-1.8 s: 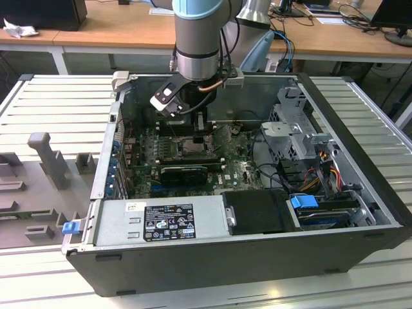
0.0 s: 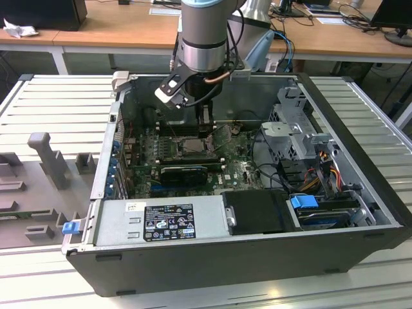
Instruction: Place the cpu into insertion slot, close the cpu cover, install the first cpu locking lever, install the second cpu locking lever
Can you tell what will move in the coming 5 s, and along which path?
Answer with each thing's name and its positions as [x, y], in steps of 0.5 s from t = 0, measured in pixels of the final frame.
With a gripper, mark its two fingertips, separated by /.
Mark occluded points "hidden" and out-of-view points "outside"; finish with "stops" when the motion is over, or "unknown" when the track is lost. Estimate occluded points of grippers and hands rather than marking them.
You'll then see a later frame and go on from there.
gripper: [203, 138]/[203, 138] [204, 135]/[203, 135] [208, 133]/[208, 133] [214, 133]/[214, 133] [215, 131]/[215, 131] [221, 131]/[221, 131] [231, 131]/[231, 131] [235, 131]/[235, 131] [239, 133]/[239, 133] stops

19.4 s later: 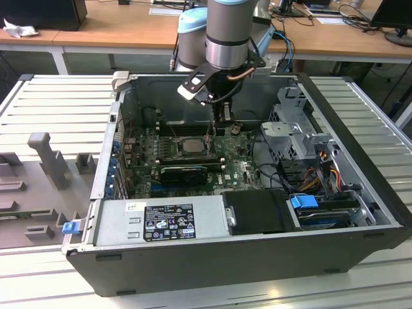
metal cpu socket cover: [210, 134] [210, 134] [209, 134] [207, 134] [199, 141] [194, 145] stops
gripper: [219, 135]/[219, 135] [218, 135]/[218, 135] [218, 135]/[218, 135] [215, 135]/[215, 135] [212, 136]/[212, 136] [206, 140]/[206, 140] [198, 141]/[198, 141] [193, 141]/[193, 141] [192, 141]/[192, 141] [192, 140]/[192, 140] [192, 137]/[192, 137]

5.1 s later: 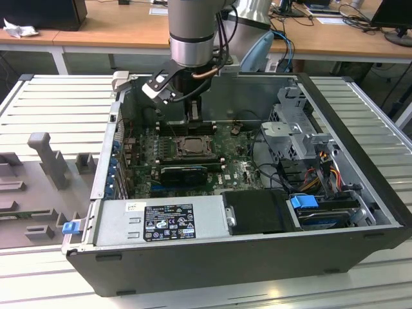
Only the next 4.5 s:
gripper: [192, 136]/[192, 136] [193, 124]/[193, 124] stops

